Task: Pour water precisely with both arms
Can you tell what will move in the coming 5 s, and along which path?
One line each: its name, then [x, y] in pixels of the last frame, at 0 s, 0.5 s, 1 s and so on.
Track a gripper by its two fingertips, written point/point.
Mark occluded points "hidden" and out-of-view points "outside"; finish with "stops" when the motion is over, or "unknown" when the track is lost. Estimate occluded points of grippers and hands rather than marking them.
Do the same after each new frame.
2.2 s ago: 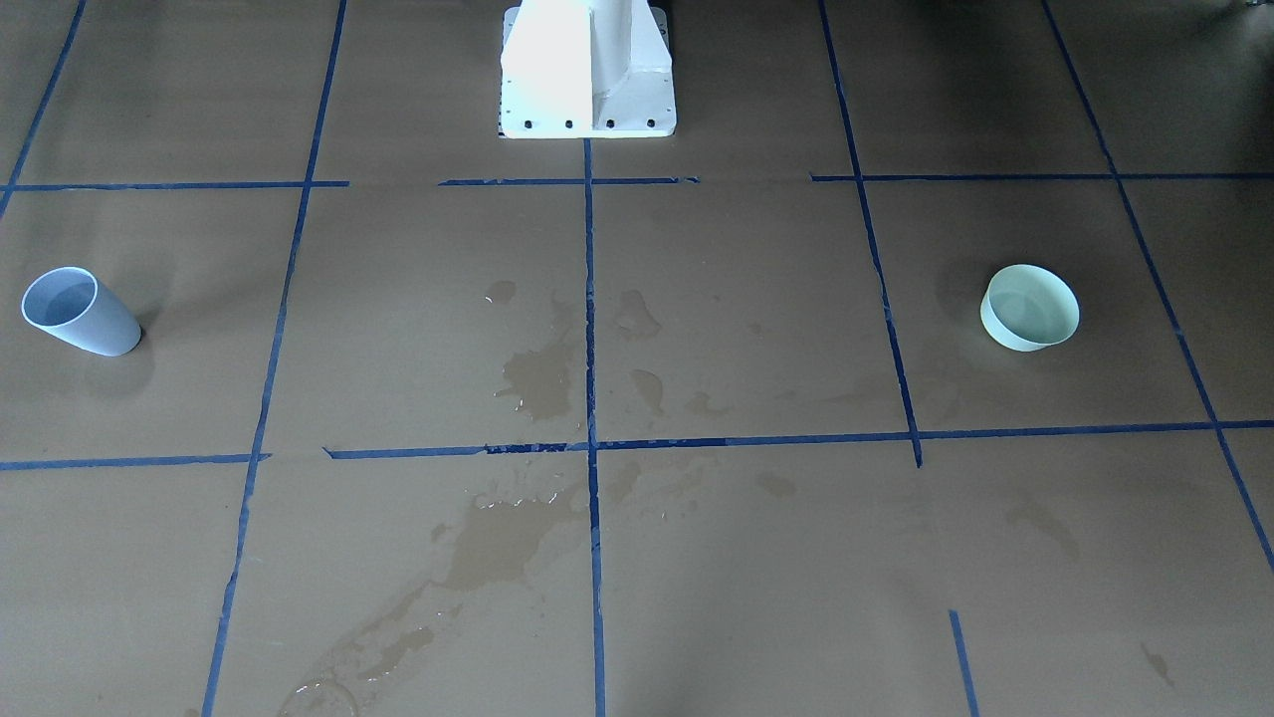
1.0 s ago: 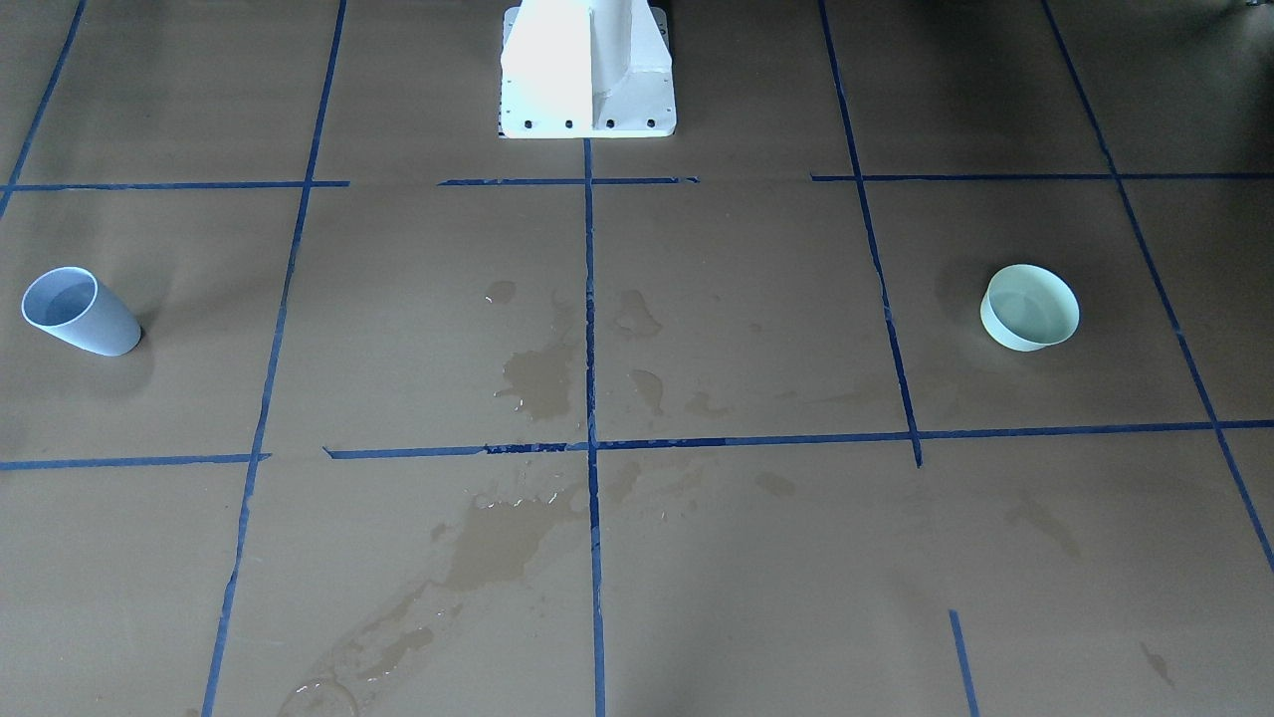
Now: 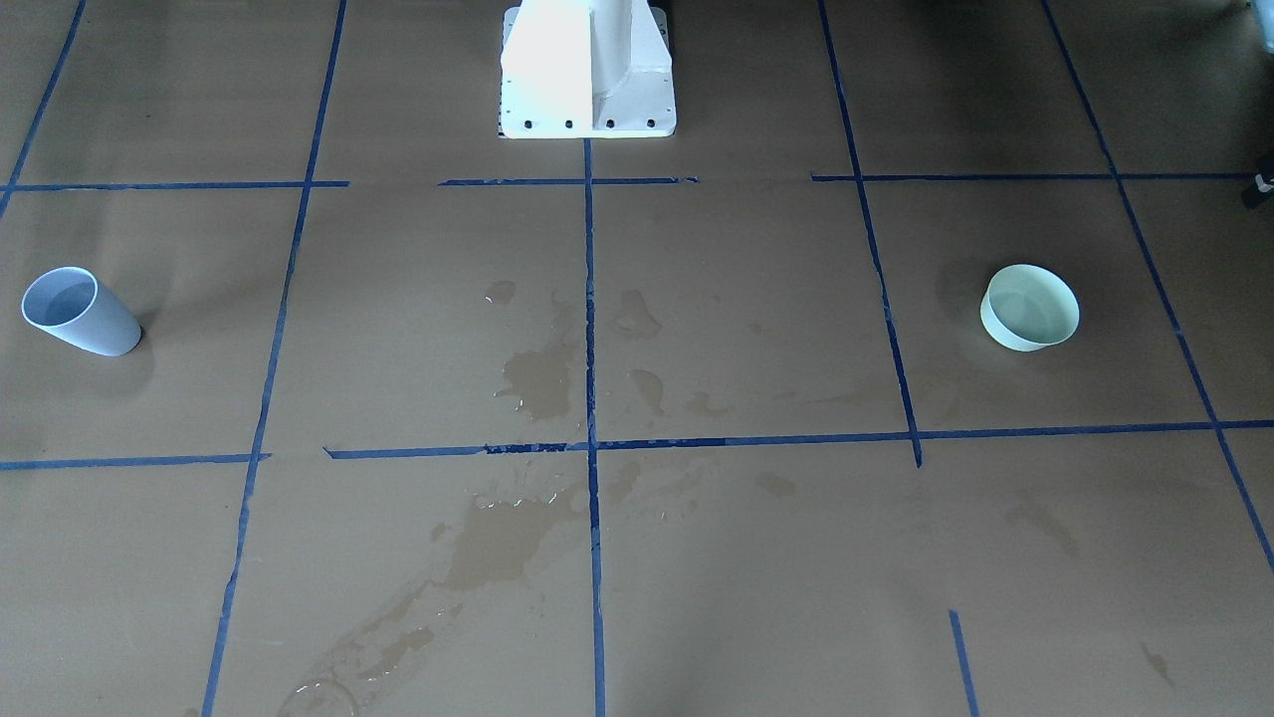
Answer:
pale green bowl: [1029, 307] [1029, 307] [1029, 307] [1029, 307] [1029, 307] [1029, 307] [960, 309] [887, 311] [814, 313] [685, 304] [583, 297]
robot's left gripper: outside/[1251, 208] [1230, 262]/[1164, 264] [1149, 318]/[1090, 321] [1111, 317]/[1053, 319] [1092, 316]/[1045, 317] [1087, 315]/[1044, 316] [1063, 316]/[1053, 317] [987, 325]/[986, 325] [798, 319]/[796, 319] [648, 294]/[646, 294] [623, 304]/[621, 304]

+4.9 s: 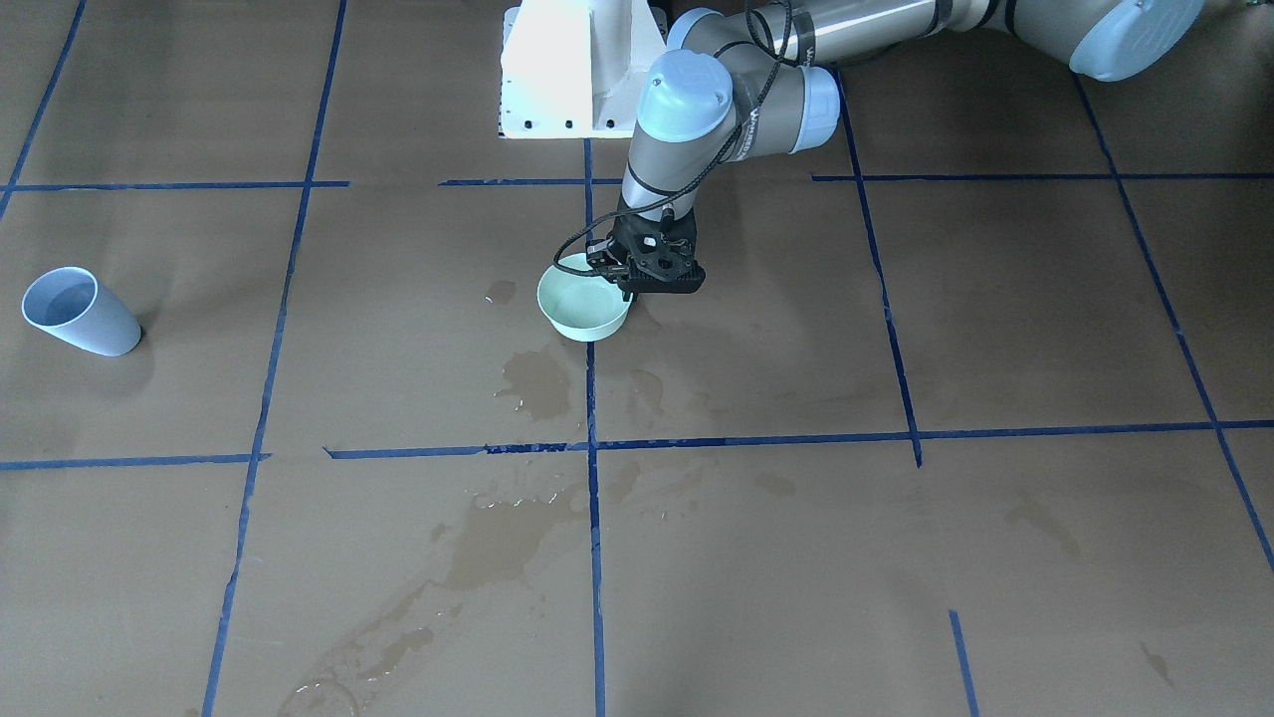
robot's left gripper: [625, 302]/[623, 302] [623, 305]/[621, 305] [626, 304]/[616, 303] [635, 300]/[606, 299] [664, 277]/[596, 271] [682, 267]/[613, 260] stops
robot's right gripper: outside outside outside outside [1, 279]/outside [63, 269]/outside [82, 243]/[12, 270] [89, 238]/[18, 260] [100, 255]/[31, 275] [116, 264]/[46, 283] [118, 272]/[45, 288]

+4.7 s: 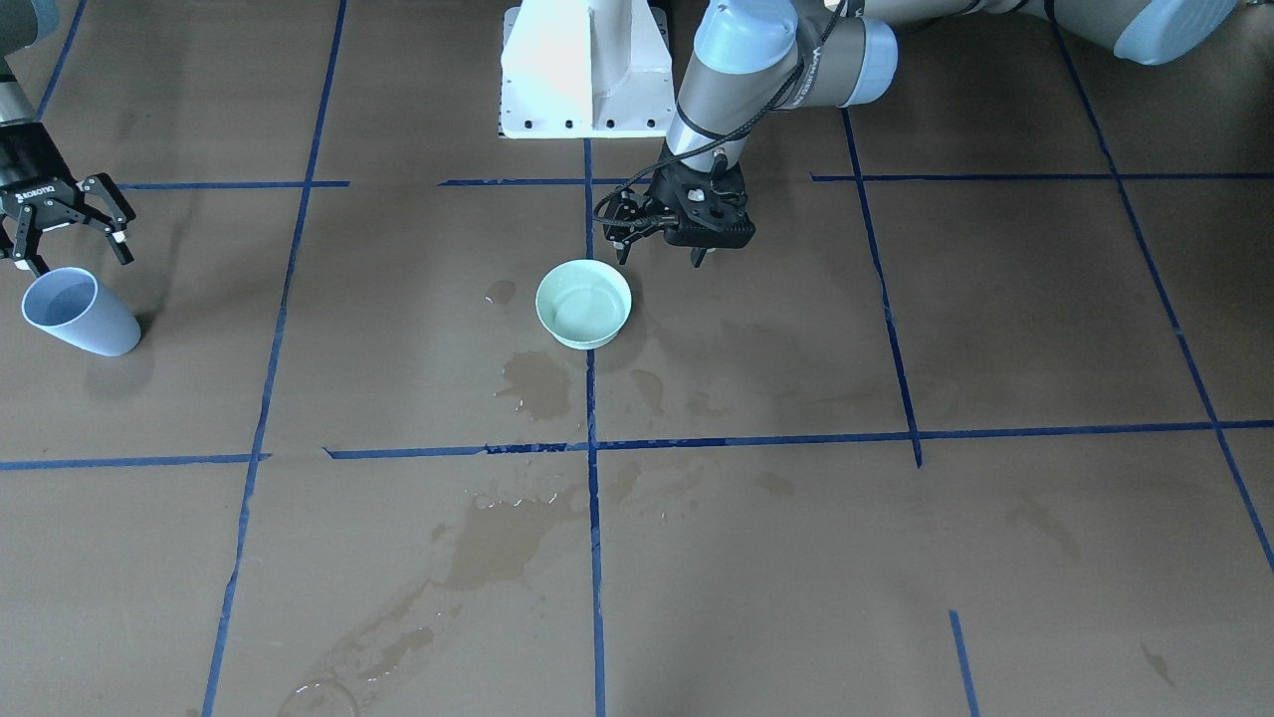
robot's right gripper: [125, 265]/[54, 285] [120, 274]/[46, 289] [115, 282]/[39, 292] [117, 288]/[39, 297] [123, 293]/[46, 301] [123, 297]/[45, 305] [135, 298]/[59, 308] [137, 297]/[60, 307] [129, 300]/[51, 310] [126, 309]/[48, 318] [120, 312]/[42, 321]

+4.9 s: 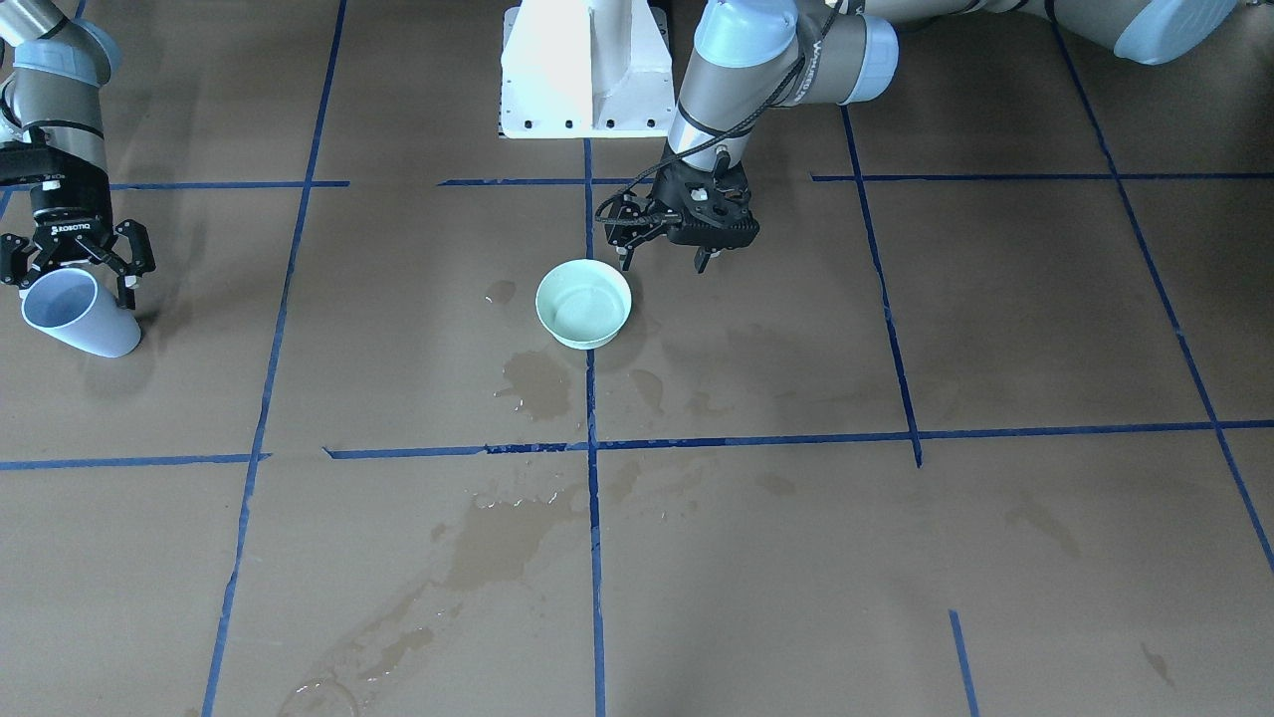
light blue cup: [82, 313] [82, 313] [85, 312] [95, 310] [104, 308] [110, 305] [107, 298] [119, 289] [161, 278] [259, 268] [357, 257]
robot's left gripper: [689, 276]/[620, 273] [691, 276]/[622, 274] [691, 275]/[623, 273] [690, 274]/[621, 271] [692, 265]/[622, 260] [711, 252]/[641, 245] [716, 223]/[644, 211] [716, 198]/[642, 181] [719, 198]/[646, 182] [727, 197]/[654, 181] [742, 196]/[670, 182]
robot's right gripper: [121, 312]/[43, 321] [124, 316]/[46, 324] [130, 324]/[53, 332] [125, 329]/[59, 336] [127, 327]/[61, 335] [157, 316]/[87, 327] [152, 312]/[80, 322] [160, 302]/[89, 313] [213, 281]/[144, 296] [325, 281]/[260, 296] [406, 281]/[341, 292]

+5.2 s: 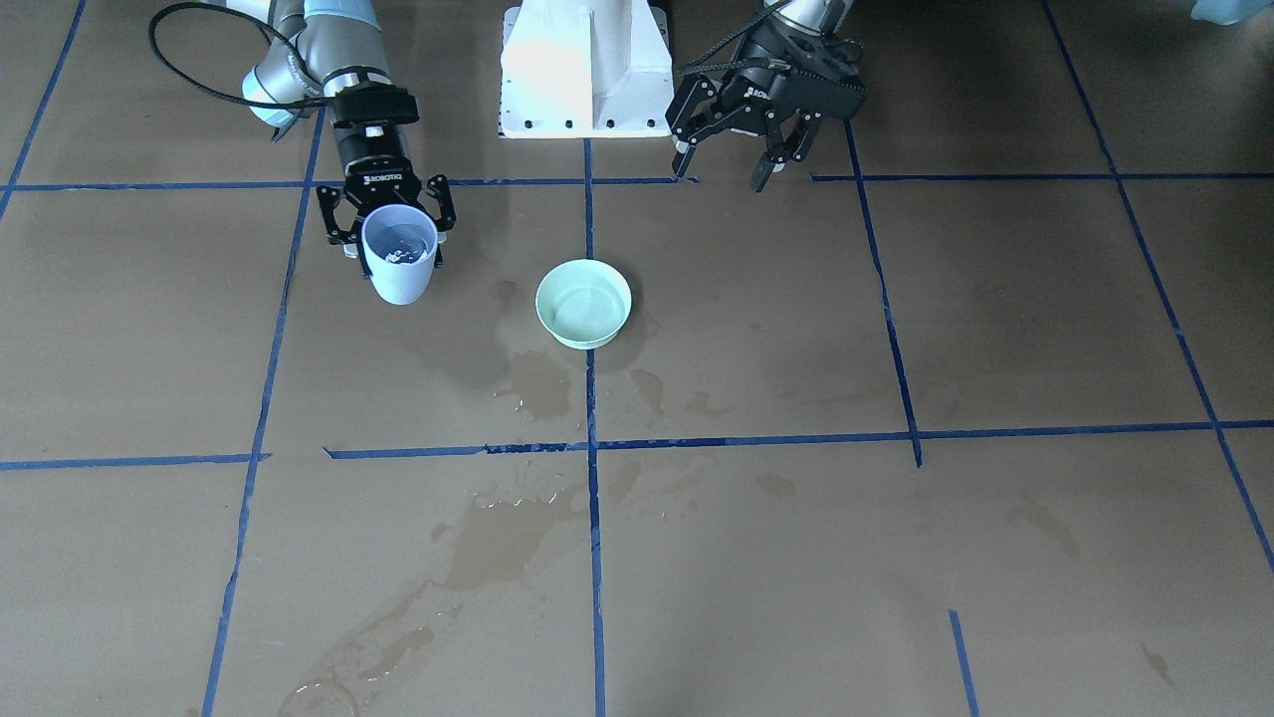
light blue cup: [400, 253] [432, 257] [464, 261] [486, 265] [494, 268] [497, 270] [499, 271] [497, 272] [495, 273] [496, 269] [505, 260]
robot's right gripper: [434, 276]/[370, 285] [490, 271]/[428, 280] [491, 285]/[430, 291] [509, 293]/[452, 296] [516, 297]/[464, 296] [518, 298]/[469, 297] [513, 300]/[469, 298] [509, 301]/[469, 298] [505, 301]/[469, 297] [506, 299]/[472, 293] [522, 292]/[476, 284]

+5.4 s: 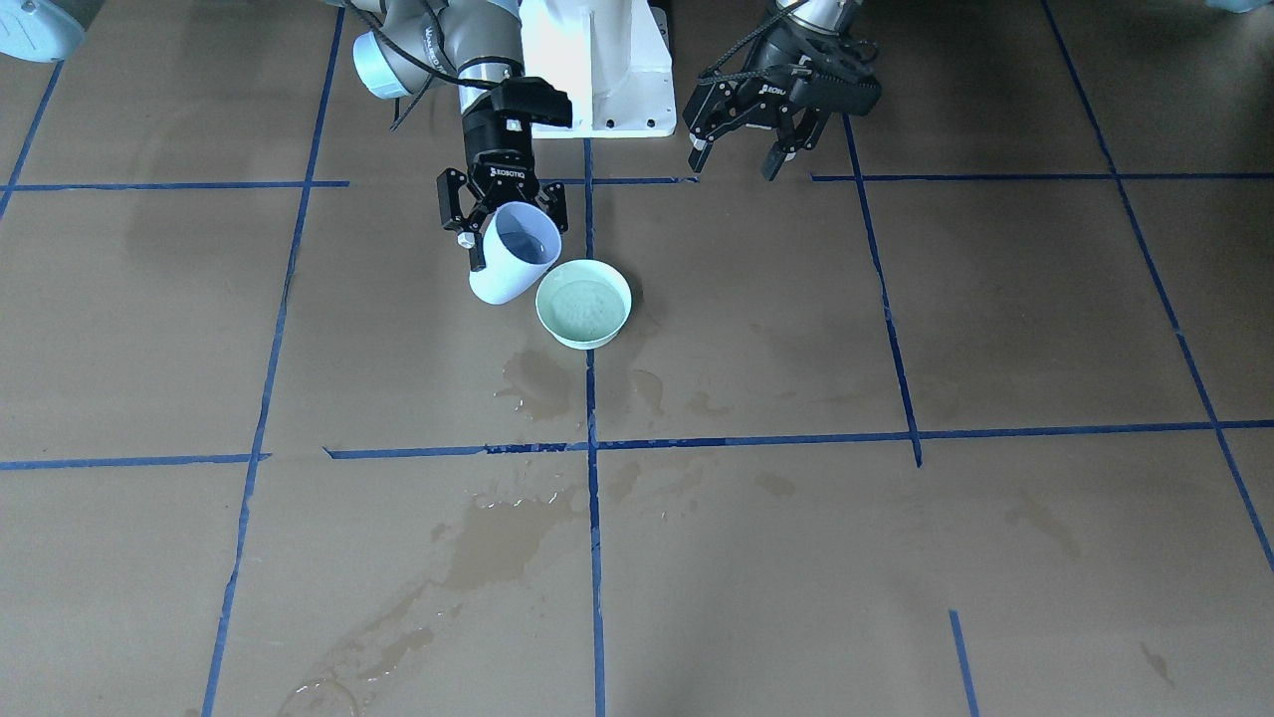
light blue cup: [516, 251] [415, 260] [314, 269] [216, 273] [121, 267] [78, 314] [56, 337] [47, 345] [50, 356] [56, 365] [49, 366]
robot's left gripper: [756, 184]/[688, 177] [758, 186]/[690, 179] [759, 178]/[691, 170] [762, 175]/[694, 166] [761, 172]/[693, 163] [760, 169]/[692, 160] [757, 164]/[689, 152] [755, 160]/[686, 147] [756, 156]/[687, 143] stops
robot's right gripper: [534, 283]/[475, 282] [505, 278]/[440, 289] [400, 295]/[336, 305] [235, 290]/[171, 297] [141, 298]/[72, 300] [102, 348]/[34, 345] [88, 361]/[22, 359] [76, 366]/[10, 363] [95, 378]/[30, 375] [92, 386]/[27, 382] [86, 386]/[21, 383]

